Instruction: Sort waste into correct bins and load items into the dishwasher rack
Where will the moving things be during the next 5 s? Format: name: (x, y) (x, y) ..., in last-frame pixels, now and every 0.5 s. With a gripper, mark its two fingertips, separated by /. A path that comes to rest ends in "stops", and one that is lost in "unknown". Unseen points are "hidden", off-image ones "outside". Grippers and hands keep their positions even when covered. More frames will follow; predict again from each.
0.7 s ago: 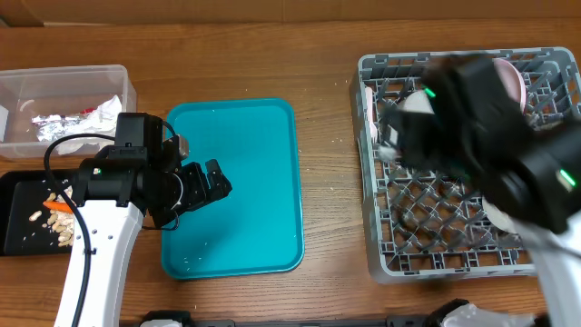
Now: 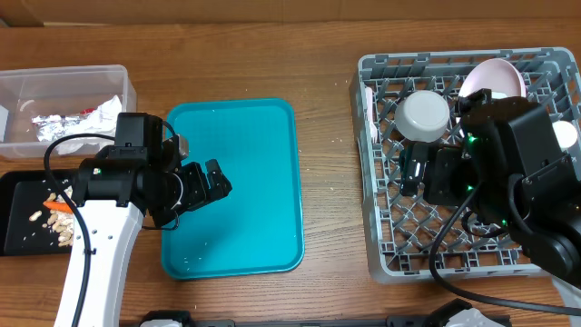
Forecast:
robot's left gripper: (188, 206)/(229, 186) (188, 206)/(229, 186) (187, 206)/(229, 186) (187, 206)/(229, 186) (187, 206)/(229, 186) (187, 206)/(229, 186) (187, 206)/(229, 186) (187, 206)/(229, 186) (187, 206)/(229, 186) (182, 208)/(225, 189) (191, 174)/(234, 172)
robot's right gripper: (402, 158)/(465, 162) (434, 144)/(498, 154) (428, 167)/(482, 165) (414, 232)/(458, 236) (423, 207)/(469, 210) (418, 187)/(466, 182) (414, 186)/(461, 178) (419, 185)/(466, 182) stops

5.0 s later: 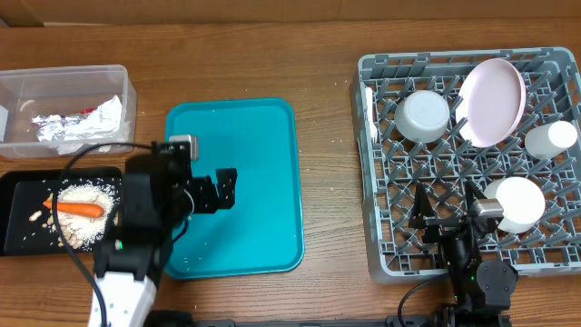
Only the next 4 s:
robot's left gripper: (191, 174)/(234, 172) (185, 180)/(231, 191) (165, 182)/(214, 188) (152, 193)/(201, 192) stops

